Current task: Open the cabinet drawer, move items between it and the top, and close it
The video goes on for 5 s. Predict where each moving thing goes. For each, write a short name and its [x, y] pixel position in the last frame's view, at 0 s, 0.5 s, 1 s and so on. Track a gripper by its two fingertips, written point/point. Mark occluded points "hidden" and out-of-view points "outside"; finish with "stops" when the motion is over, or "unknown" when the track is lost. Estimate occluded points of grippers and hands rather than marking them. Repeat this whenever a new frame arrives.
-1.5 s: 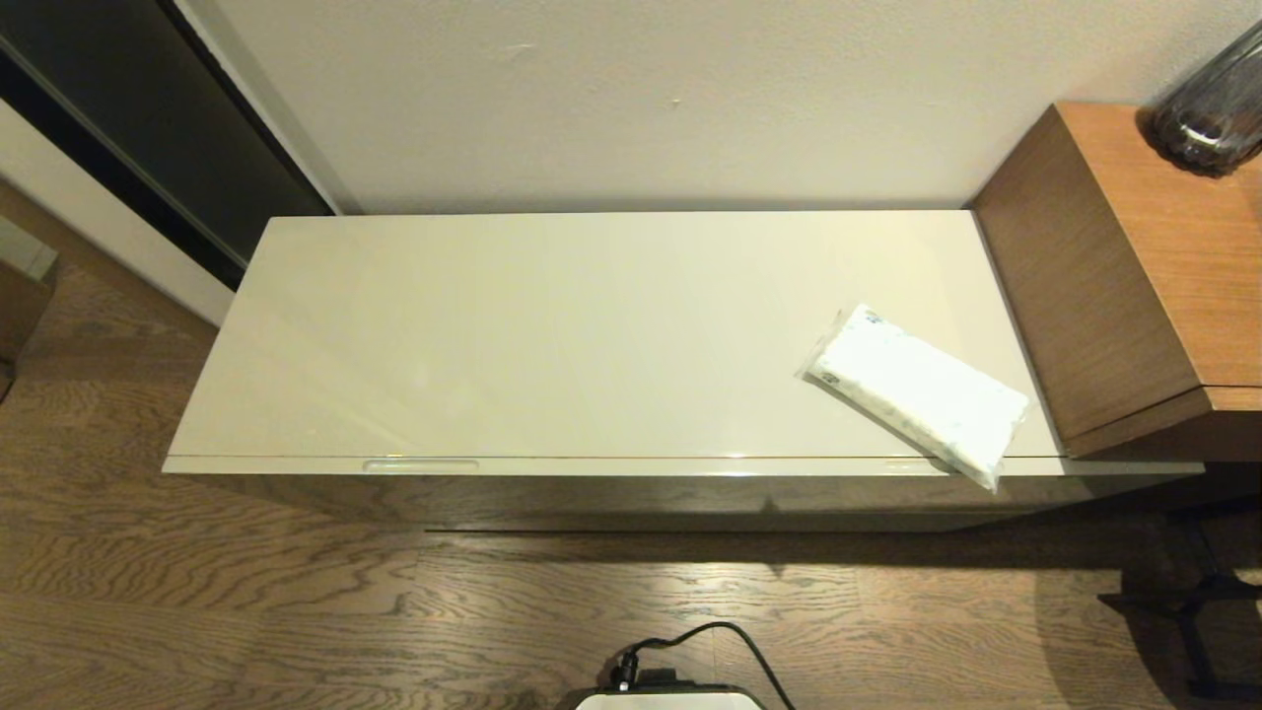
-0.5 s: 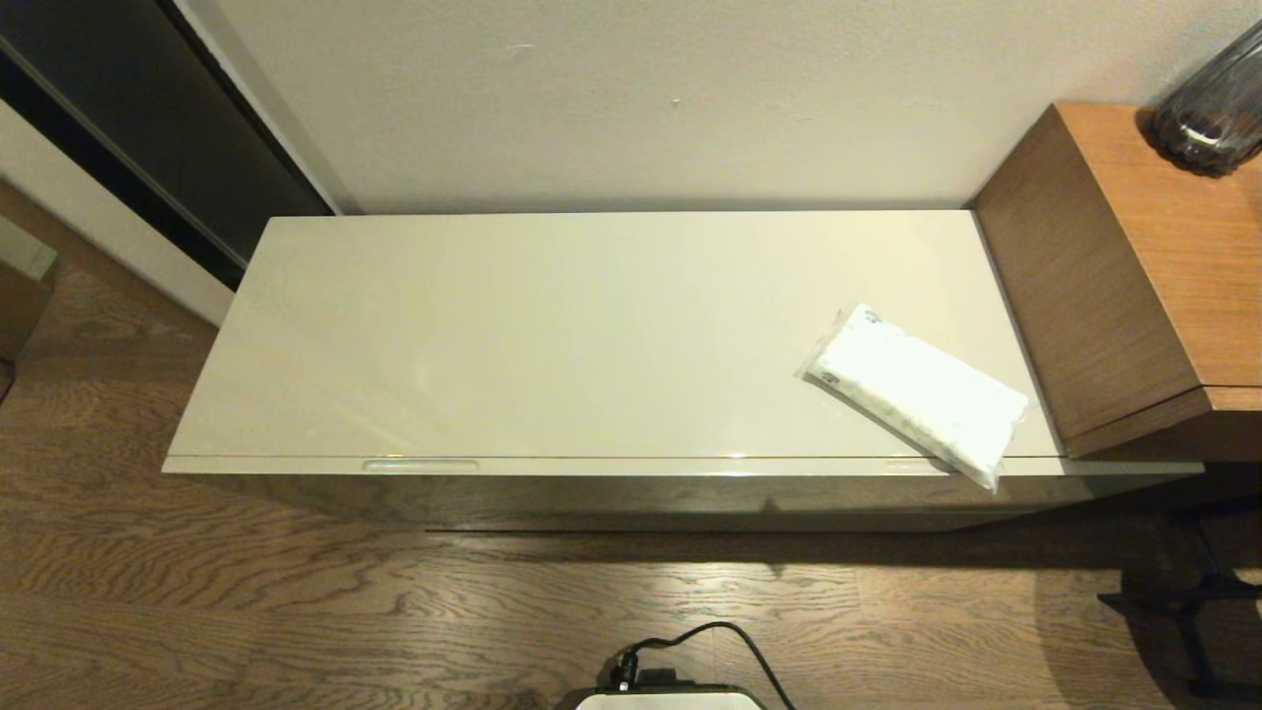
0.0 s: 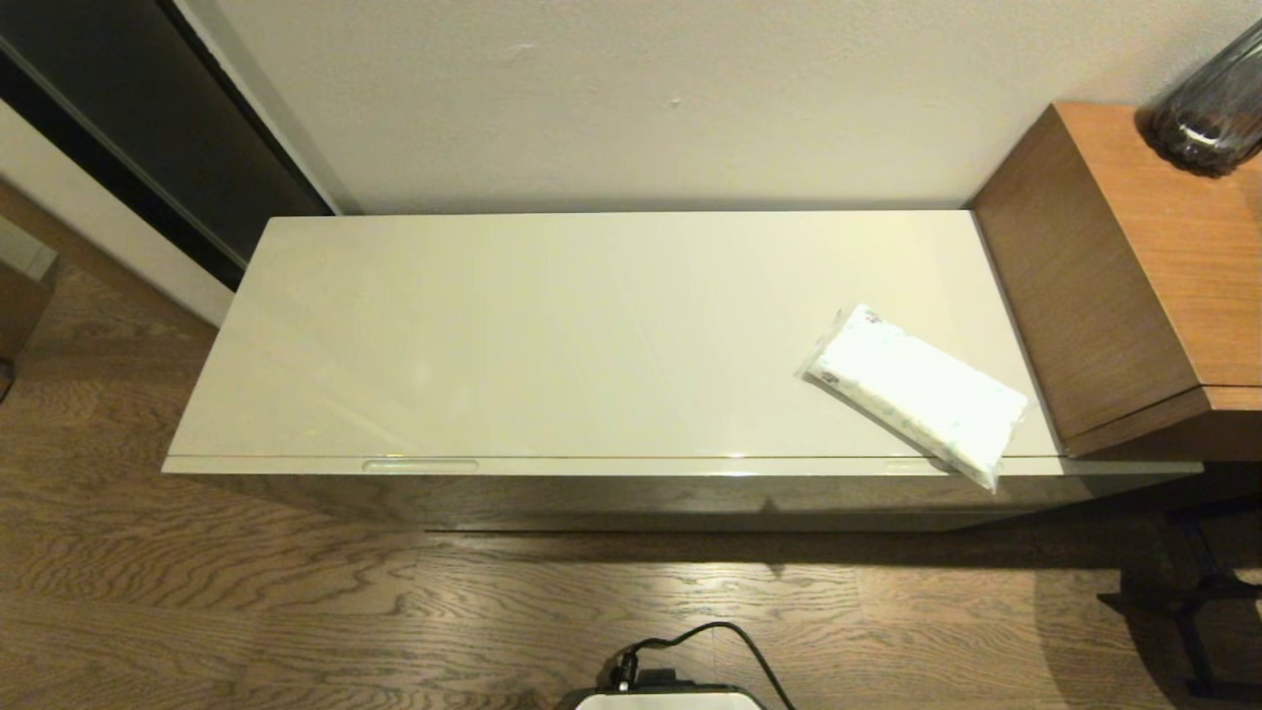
glossy white cabinet drawer: [682, 489] [682, 489] [682, 489] [682, 489] [682, 489] [682, 489] [682, 489] [682, 489] [682, 489] [682, 526] [682, 573]
robot's right gripper: outside outside [1060, 492]/[1063, 492] [976, 480]/[979, 481] [968, 438]/[971, 439] [975, 452]/[978, 453] [969, 452]/[972, 453] [963, 453]/[966, 454] [960, 479]/[963, 480] [975, 541]/[978, 542] [1059, 621]/[1062, 622]

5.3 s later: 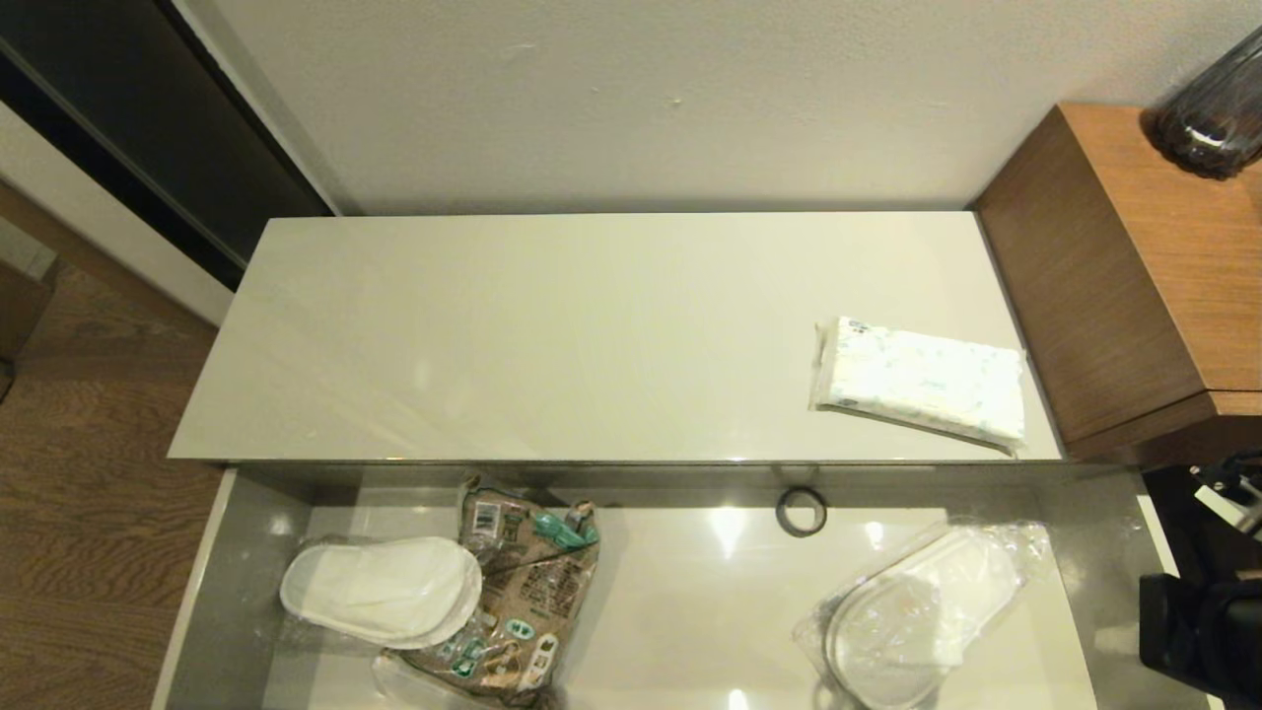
white tissue pack: [921, 383] [921, 383] [921, 383] [921, 383] [921, 383] [921, 381] [923, 380] [955, 413] [1021, 498] [1014, 577] [988, 633]
robot's right gripper: [1106, 635]/[1110, 637] [1117, 529]/[1121, 529] [1084, 472]/[1088, 470] [983, 437]/[1014, 413] [926, 428]/[990, 379] [872, 407]/[946, 360] [888, 401]/[942, 370] [932, 409]/[948, 401] [1015, 506]/[1035, 498] [1048, 636]/[1066, 624] [980, 654]/[997, 645]

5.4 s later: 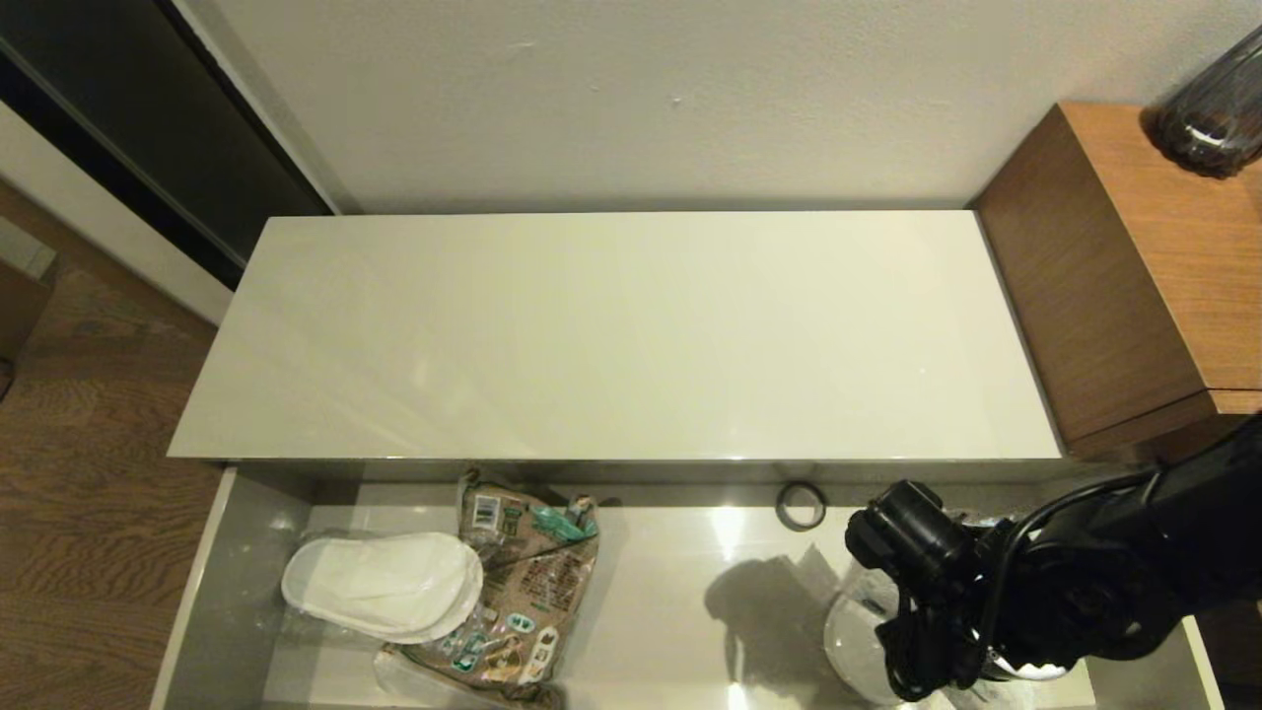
white tissue pack: [925, 625] [885, 620] [858, 623] stops
robot's right gripper: [927, 633]/[944, 626] [902, 638]/[956, 619] [895, 622]/[982, 596] [929, 564]/[1051, 556] [1000, 614]/[1148, 631] outside outside outside outside outside outside

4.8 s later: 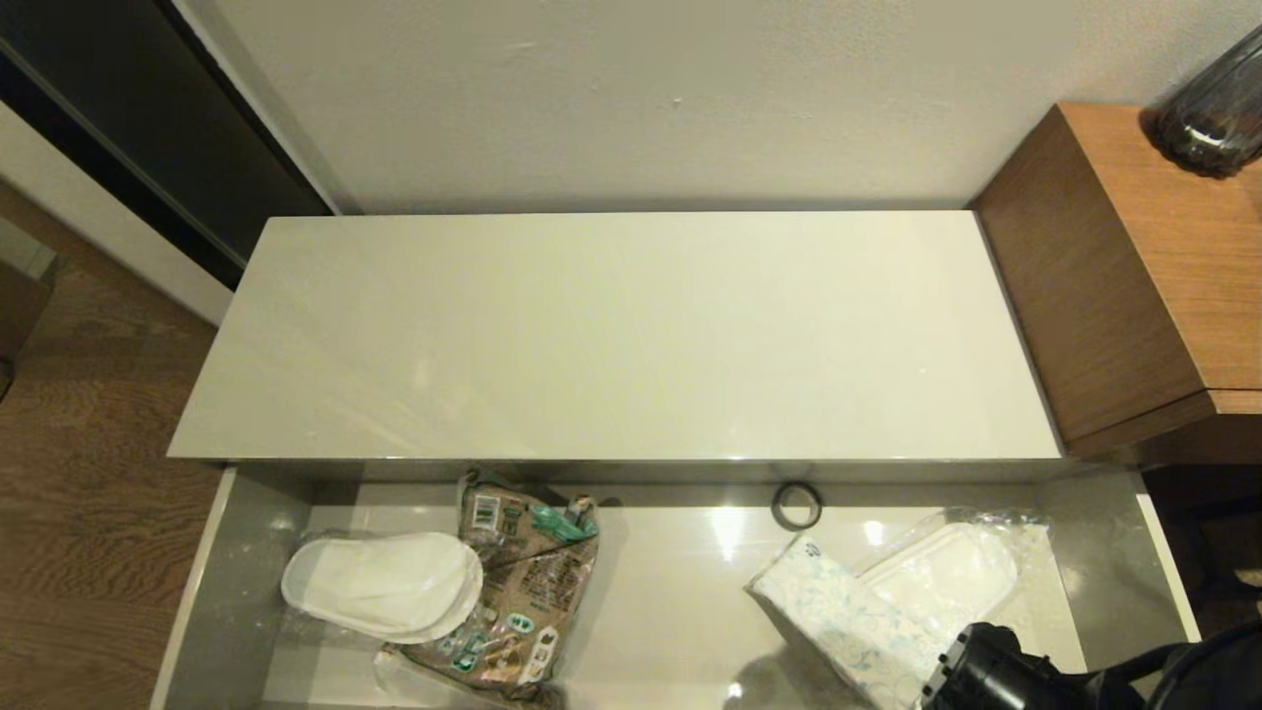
white tissue pack: [852, 623] [852, 623] [852, 623] [852, 623] [852, 621] [839, 485] hidden hidden hidden hidden hidden
glossy white cabinet drawer: [682, 602] [682, 602] [682, 602] [682, 602] [682, 600] [682, 532] [682, 493] stops
robot's right gripper: outside outside outside outside outside [931, 611]/[934, 613] [966, 562]/[969, 563] [1029, 595]/[1032, 596] [1232, 639]/[1238, 640] outside outside

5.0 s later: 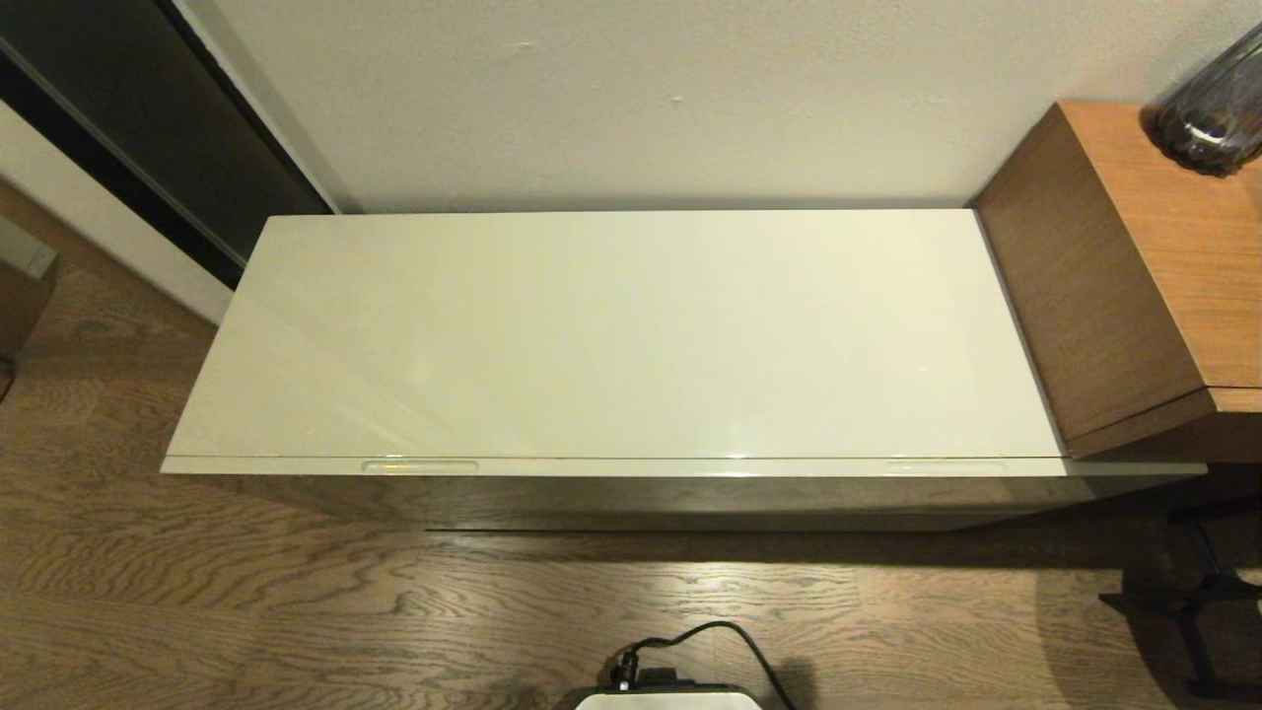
robot's left gripper: outside outside outside outside outside outside outside outside outside [166, 601]/[171, 601] [390, 493]/[394, 492]

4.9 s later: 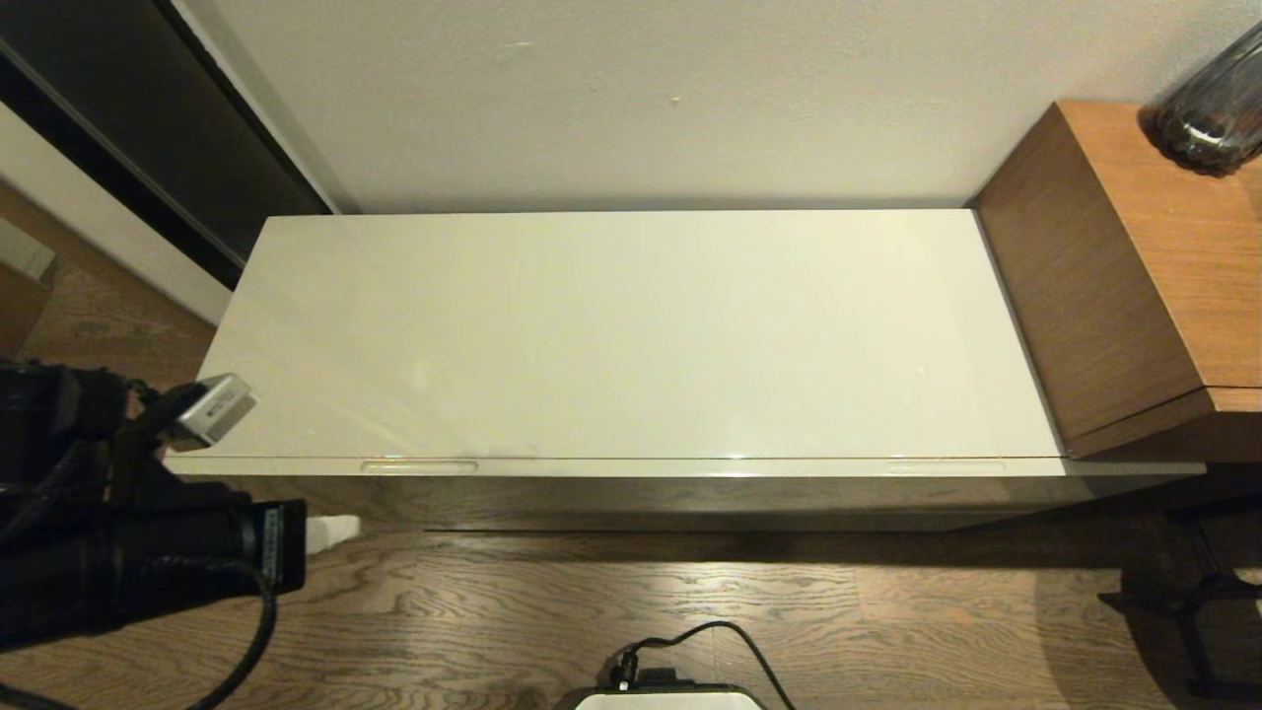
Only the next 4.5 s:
white tissue pack: hidden hidden hidden hidden hidden [836, 463] [849, 591] [850, 625] stops
glossy white cabinet drawer: [682, 489] [682, 489] [682, 489] [682, 489] [682, 491] [682, 518] [682, 588] [682, 604] stops
robot's left gripper: [372, 501]/[375, 501] [437, 494]/[440, 494] [458, 463]/[461, 462] [463, 447]/[467, 446] [462, 468]/[466, 468] [457, 562]/[460, 562] [408, 632]/[412, 632] [393, 624]/[397, 623] [455, 598]/[458, 597] [434, 525]/[438, 525]

